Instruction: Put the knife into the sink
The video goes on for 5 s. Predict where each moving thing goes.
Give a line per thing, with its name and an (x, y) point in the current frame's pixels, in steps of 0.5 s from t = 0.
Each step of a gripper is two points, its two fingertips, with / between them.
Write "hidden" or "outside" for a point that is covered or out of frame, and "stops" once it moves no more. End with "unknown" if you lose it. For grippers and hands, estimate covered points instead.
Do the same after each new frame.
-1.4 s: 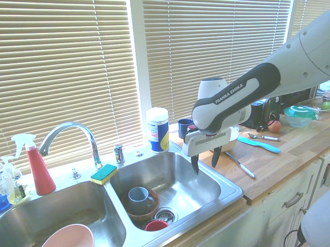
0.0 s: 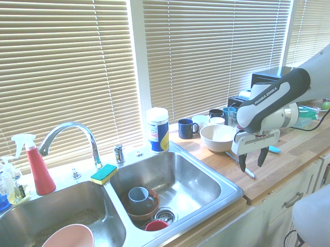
silver table knife: (241, 165) (241, 165) (241, 165) (239, 165) (238, 165) (228, 165) (214, 166) (197, 173) (181, 192) (170, 207) (166, 213)
robot gripper: (243, 172)/(260, 167) (244, 174)/(258, 170) (244, 176)/(255, 173) (245, 175)/(250, 173) (244, 174)/(248, 173) (234, 174)/(238, 173) (221, 175)/(225, 173) (205, 182)/(209, 180) (188, 201)/(193, 199) (177, 217)/(180, 215) (172, 223)/(176, 221)

